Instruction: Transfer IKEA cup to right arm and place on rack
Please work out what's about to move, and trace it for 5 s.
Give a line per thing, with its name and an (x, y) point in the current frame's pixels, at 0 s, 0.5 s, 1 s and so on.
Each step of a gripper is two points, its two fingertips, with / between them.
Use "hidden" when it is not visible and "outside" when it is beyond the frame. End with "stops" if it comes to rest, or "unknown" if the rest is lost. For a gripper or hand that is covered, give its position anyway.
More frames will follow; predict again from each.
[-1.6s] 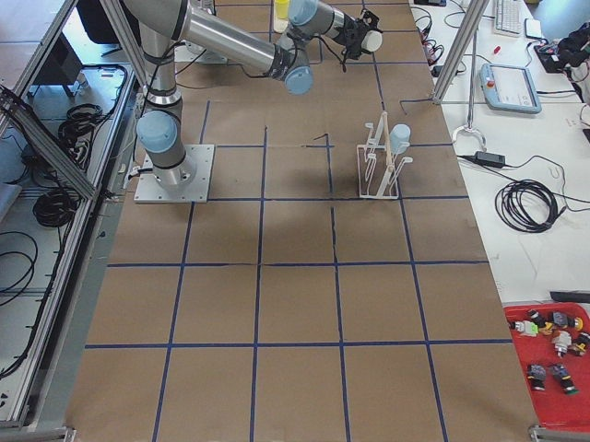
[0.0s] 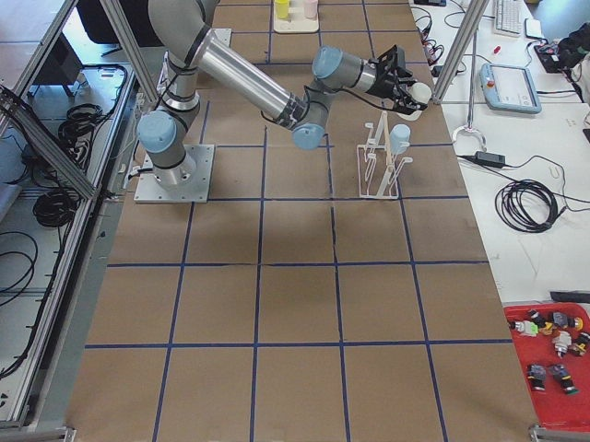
white IKEA cup: (415, 100) (417, 119) (415, 134) (410, 147) (405, 160) (402, 167) stops
robot's right gripper: (425, 89)/(426, 107) (428, 114)/(431, 130) (426, 131)/(428, 148) (423, 140)/(426, 156) (422, 141)/(424, 158) (421, 135)/(424, 157) (424, 121)/(427, 144) (411, 102)/(414, 125) (375, 79)/(377, 101) (334, 74)/(335, 95) (318, 60)/(319, 79)

